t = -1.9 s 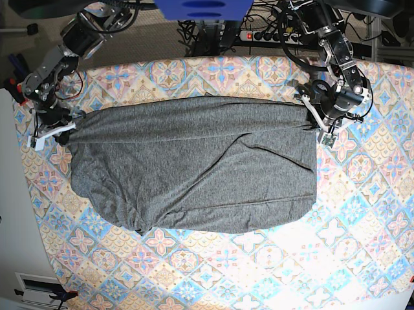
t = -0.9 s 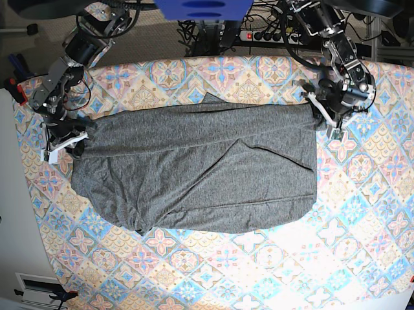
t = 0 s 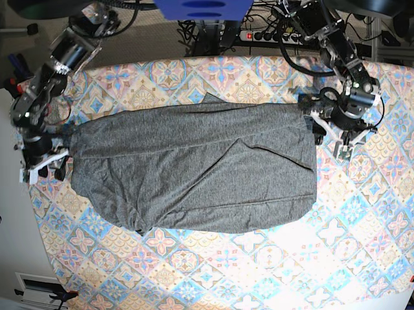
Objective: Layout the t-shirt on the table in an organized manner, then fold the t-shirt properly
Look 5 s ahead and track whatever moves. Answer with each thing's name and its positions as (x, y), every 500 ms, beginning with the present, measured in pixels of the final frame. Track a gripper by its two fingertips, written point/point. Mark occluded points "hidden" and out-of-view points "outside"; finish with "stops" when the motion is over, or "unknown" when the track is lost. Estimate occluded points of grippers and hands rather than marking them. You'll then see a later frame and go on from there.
robot's left gripper: (338, 151)/(318, 146) (323, 127)/(304, 120) (322, 117)/(304, 110) (334, 110)/(316, 105) (333, 108)/(314, 104) (356, 78)/(341, 81) (331, 101)/(316, 102) (314, 109)/(299, 109) (301, 120)/(287, 120) (293, 125)/(279, 124) (289, 116)/(287, 116)
robot's right gripper: (67, 169)/(53, 166) (70, 161)/(56, 158) (57, 144)/(47, 137) (86, 131)/(79, 125) (99, 137)/(92, 131) (106, 138)/(98, 133) (106, 135)/(97, 131) (106, 135)/(97, 131) (106, 135)/(97, 131) (115, 136)/(111, 135) (114, 128)/(114, 128)

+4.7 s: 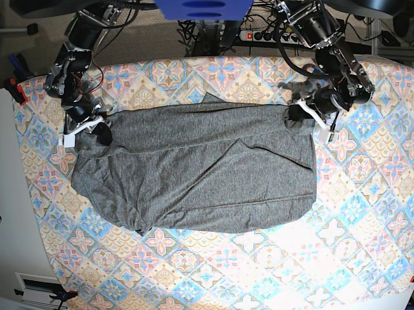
grey t-shirt: (197, 167) (195, 163) (197, 154) (198, 139) stops
robot's left gripper: (290, 120)/(287, 120) (295, 109)/(293, 109) (309, 97)/(307, 97) (323, 81)/(322, 81) (326, 81)/(317, 81) (337, 76)/(324, 74) (338, 82)/(324, 81) (355, 94)/(340, 93) (369, 88)/(355, 88) (375, 85)/(361, 86) (381, 110)/(366, 111)
robot's right gripper: (114, 134)/(113, 133) (113, 122)/(112, 122) (106, 112)/(105, 112) (97, 101)/(96, 101) (101, 102)/(94, 100) (96, 107)/(84, 105) (95, 109)/(83, 107) (93, 103)/(83, 100) (83, 113)/(72, 111) (83, 115)/(71, 112) (62, 132)/(49, 128)

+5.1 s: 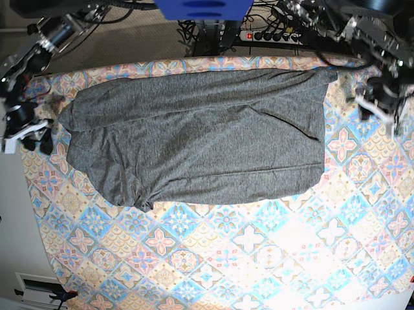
robot's left gripper: (378, 122)/(364, 123) (361, 143)/(345, 141) (359, 141)/(344, 140) (352, 155)/(336, 153) (351, 162)/(335, 159) (353, 159)/(337, 157) (335, 156)/(320, 153) (332, 157)/(317, 153) (333, 182)/(314, 177) (329, 186)/(307, 184) (324, 183)/(303, 184)
robot's right gripper: (55, 143)/(41, 139) (77, 190)/(61, 192) (103, 185)/(89, 186) (105, 179)/(91, 181) (107, 176)/(96, 179) (101, 179)/(101, 179) (81, 193)/(80, 193) (84, 169)/(83, 169) (83, 169)/(82, 170) (82, 168)/(82, 168) (82, 163)/(82, 164)

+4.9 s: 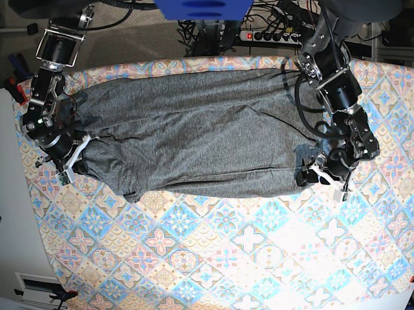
grey t-shirt: (197, 134) (195, 134) (195, 133) (194, 132) (194, 131) (196, 126) (195, 121) (194, 117) (192, 114) (190, 112) (189, 112)
robot's left gripper: (324, 183)/(304, 184) (293, 175)/(292, 175) (296, 174)/(296, 174) (318, 179)/(318, 179) (329, 174)/(328, 174) (337, 164)/(336, 164) (334, 149)/(334, 149) (339, 144)/(338, 143) (336, 131)/(336, 131) (331, 123)/(330, 123) (327, 110)/(326, 110)
robot's right gripper: (82, 163)/(82, 164) (82, 164)/(82, 164) (81, 172)/(81, 172) (78, 188)/(77, 188) (69, 186)/(68, 186) (73, 181)/(72, 181) (71, 163)/(71, 163) (76, 151)/(76, 151) (65, 150)/(65, 150) (65, 136)/(65, 136) (73, 123)/(73, 123)

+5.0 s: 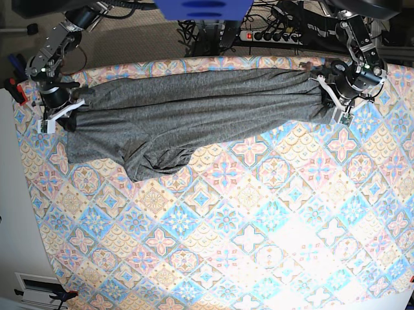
robot's left gripper: (327, 110)/(326, 110) (340, 111)/(319, 103) (349, 128)/(326, 123) (297, 143)/(274, 133) (292, 123)/(271, 113) (290, 123)/(270, 113) (292, 123)/(271, 113) (291, 123)/(271, 112) (292, 122)/(271, 112) (292, 123)/(271, 113) (278, 171)/(254, 157)
robot's right gripper: (73, 123)/(73, 123) (76, 123)/(70, 122) (62, 143)/(51, 142) (97, 156)/(85, 158) (125, 171)/(114, 175) (130, 168)/(120, 171) (144, 160)/(134, 164) (140, 176)/(138, 177) (113, 172)/(111, 173) (107, 163)/(105, 163) (108, 155)/(106, 156)

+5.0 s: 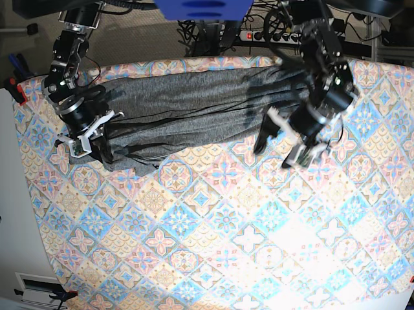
robot's left gripper: (278, 171)/(254, 157) (200, 187)/(187, 165) (159, 168)/(149, 146) (154, 162)/(149, 153) (148, 161)/(147, 160) (132, 174)/(131, 173) (144, 175)/(132, 154) (153, 165)/(145, 149) (149, 174)/(140, 159) (150, 163)/(148, 161) (138, 160)/(137, 159)
robot's right gripper: (108, 155)/(106, 156) (108, 153)/(106, 154) (108, 151)/(106, 152) (108, 149)/(106, 150) (108, 149)/(107, 149) (109, 148)/(107, 149) (109, 146)/(108, 146) (109, 145)/(108, 146) (111, 138)/(109, 139) (114, 136)/(112, 136) (115, 119)/(114, 119)

